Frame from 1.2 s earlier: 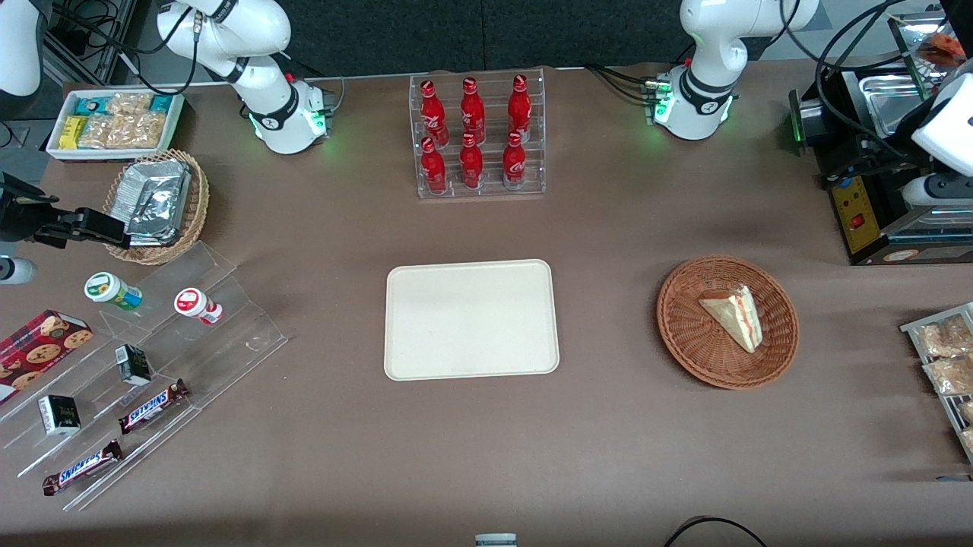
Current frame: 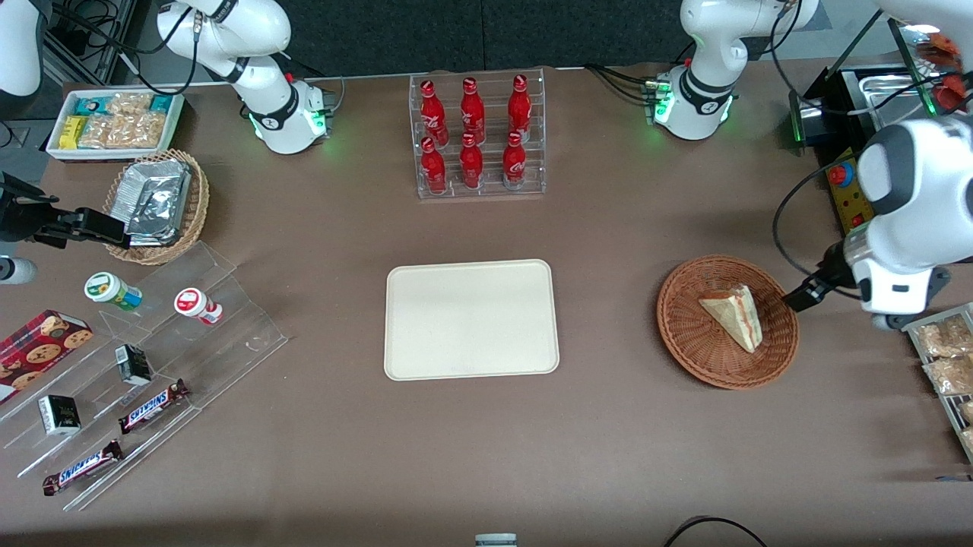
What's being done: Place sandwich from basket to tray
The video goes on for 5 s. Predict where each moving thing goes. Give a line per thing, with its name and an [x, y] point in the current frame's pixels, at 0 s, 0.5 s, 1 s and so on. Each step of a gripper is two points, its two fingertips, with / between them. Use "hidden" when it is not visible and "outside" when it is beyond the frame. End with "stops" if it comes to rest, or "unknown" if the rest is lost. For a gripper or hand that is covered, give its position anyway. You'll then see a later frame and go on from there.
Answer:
triangular sandwich: [734, 316] [734, 316] [734, 316] [733, 315] [725, 296] [645, 279] [551, 294] [502, 312] [488, 307] stops
gripper: [787, 302]/[818, 270] [755, 315]/[779, 285] [729, 319]/[753, 291] [721, 322]/[740, 299] [727, 291]/[737, 281] [652, 248]/[660, 243] [533, 262]/[541, 259] [494, 293]/[502, 292] [485, 291]/[493, 290] [468, 296]/[504, 291] [506, 280]/[555, 266]

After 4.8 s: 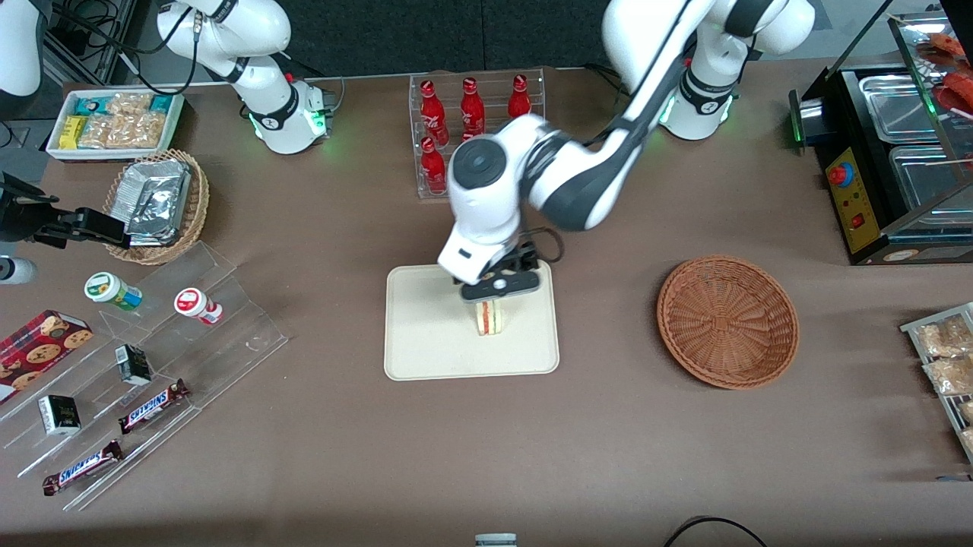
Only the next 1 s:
gripper: [474, 287]/[520, 278] [607, 266]/[660, 242] [757, 248]/[816, 229]

